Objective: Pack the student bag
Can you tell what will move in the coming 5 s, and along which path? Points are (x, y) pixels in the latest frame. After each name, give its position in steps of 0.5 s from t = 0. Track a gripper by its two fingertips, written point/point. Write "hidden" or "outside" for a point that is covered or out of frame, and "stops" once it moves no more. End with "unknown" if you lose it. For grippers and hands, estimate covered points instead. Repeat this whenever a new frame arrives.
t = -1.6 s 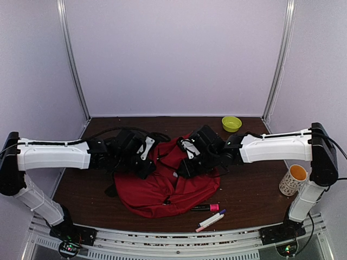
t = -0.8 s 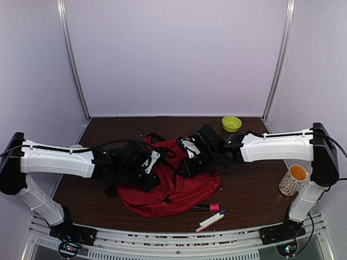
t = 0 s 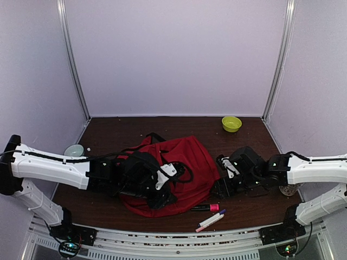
left gripper: (177, 198)/(172, 202) (177, 199)/(172, 202) (177, 199)/(172, 203) (177, 199)/(172, 203) (177, 199)/(172, 203) (178, 200)/(173, 203) (181, 202)/(176, 207) (195, 210)/(192, 219) (203, 215)/(202, 225) (205, 216)/(206, 225) (205, 218)/(207, 224)
right gripper: (210, 191)/(214, 196) (208, 197)/(213, 203) (205, 203)/(212, 210) (203, 206)/(211, 214) (203, 204)/(211, 211) (207, 205)/(215, 212) (218, 201)/(223, 211) (237, 197)/(242, 203) (243, 194)/(247, 199) (241, 192)/(244, 197) (240, 191)/(244, 196)

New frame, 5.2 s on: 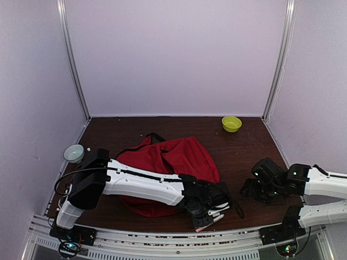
white marker with purple cap: (211, 218) (215, 216) (218, 194) (211, 179) (208, 180) (211, 181) (212, 181) (210, 178) (203, 170) (199, 169) (197, 169)
left gripper: (205, 218)/(207, 223) (207, 217)/(208, 221) (208, 197)/(209, 200) (202, 185)/(203, 188) (199, 185)/(200, 188) (199, 185)/(201, 188) (198, 185)/(200, 191) (191, 181)/(195, 190) (182, 171)/(188, 184) (184, 170)/(189, 181) (183, 170)/(190, 180)
right gripper: (240, 191)/(243, 196) (238, 188)/(242, 193) (235, 171)/(237, 175) (221, 168)/(222, 175) (212, 175)/(214, 182) (210, 180)/(211, 184) (209, 181)/(210, 184) (208, 177)/(209, 180) (206, 168)/(207, 171) (204, 166)/(204, 169) (202, 166)/(203, 169)

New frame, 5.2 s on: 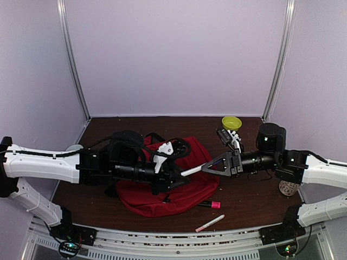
white marker with purple cap: (197, 169) (196, 169) (194, 167) (175, 172) (156, 177) (156, 176) (162, 176) hidden hidden hidden hidden
left gripper: (183, 170)/(190, 180) (184, 171)/(188, 178) (181, 172)/(183, 176) (165, 177)/(167, 181) (148, 182)/(151, 186) (150, 179)/(152, 184) (158, 177)/(160, 181) (163, 177)/(166, 182) (168, 173)/(170, 178) (173, 168)/(173, 174) (175, 164)/(173, 170)
right gripper: (202, 166)/(202, 170) (200, 167)/(201, 171) (199, 166)/(199, 170) (200, 164)/(201, 168) (203, 163)/(204, 166) (207, 162)/(207, 165) (209, 162)/(209, 165) (210, 164)/(210, 166) (210, 165)/(210, 168) (209, 167)/(210, 169) (209, 169)/(209, 172)

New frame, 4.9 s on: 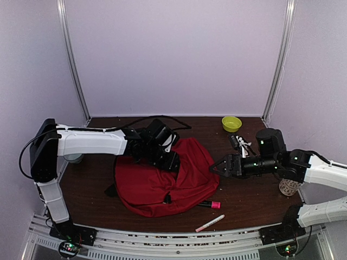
left gripper: (176, 165)/(175, 171) (171, 160)/(170, 167) (164, 161)/(162, 165) (156, 163)/(154, 167) (154, 164)/(151, 169) (153, 166)/(151, 170) (153, 167)/(151, 171) (153, 167)/(151, 171) (154, 167)/(151, 171) (154, 165)/(152, 169) (153, 164)/(151, 169)
right gripper: (209, 168)/(209, 171) (208, 172)/(209, 174) (206, 178)/(208, 180) (202, 195)/(206, 199) (200, 202)/(206, 207) (200, 204)/(207, 211) (203, 207)/(211, 215) (207, 210)/(215, 218) (213, 207)/(221, 216) (211, 208)/(219, 215) (206, 212)/(213, 216)

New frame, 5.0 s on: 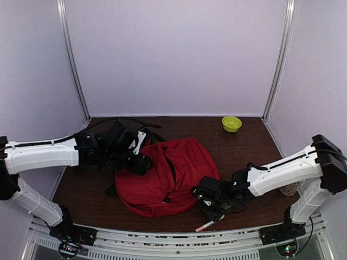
black highlighter with pink cap: (205, 210) (207, 206) (215, 201) (200, 176) (194, 172) (194, 171) (193, 169) (187, 168) (168, 169) (161, 166) (166, 164)
left gripper: (153, 164)/(151, 168) (153, 165)/(151, 169) (161, 163)/(159, 166) (180, 157)/(179, 159) (190, 157)/(189, 161) (191, 159)/(189, 163) (189, 161)/(187, 165) (182, 160)/(180, 164) (165, 163)/(162, 167) (158, 161)/(156, 165) (162, 160)/(161, 164)
right gripper: (206, 212)/(213, 216) (209, 210)/(215, 212) (222, 208)/(226, 206) (207, 187)/(211, 182) (201, 183)/(205, 178) (201, 182)/(206, 177) (198, 180)/(206, 176) (194, 180)/(205, 178) (195, 180)/(206, 183) (196, 181)/(206, 185) (197, 183)/(207, 187)

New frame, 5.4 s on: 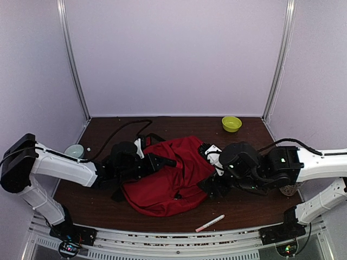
red backpack: (172, 177) (172, 177) (172, 177) (173, 177) (173, 178) (173, 177) (177, 177) (182, 178) stops
black highlighter with pink cap: (170, 162) (168, 163) (172, 162) (171, 163) (170, 163) (172, 161) (176, 157) hidden hidden (182, 180) hidden
left gripper: (166, 159)/(165, 164) (165, 160)/(164, 165) (172, 159)/(171, 164) (171, 161)/(170, 165) (170, 161)/(169, 166) (171, 159)/(170, 163) (180, 156)/(180, 161) (193, 159)/(193, 166) (184, 172)/(182, 179) (179, 181)/(174, 190) (182, 185)/(176, 194)
right gripper: (197, 185)/(207, 188) (196, 184)/(206, 188) (194, 182)/(202, 187) (185, 172)/(191, 179) (179, 165)/(182, 172) (180, 165)/(182, 170) (184, 162)/(186, 167) (190, 163)/(193, 168) stops

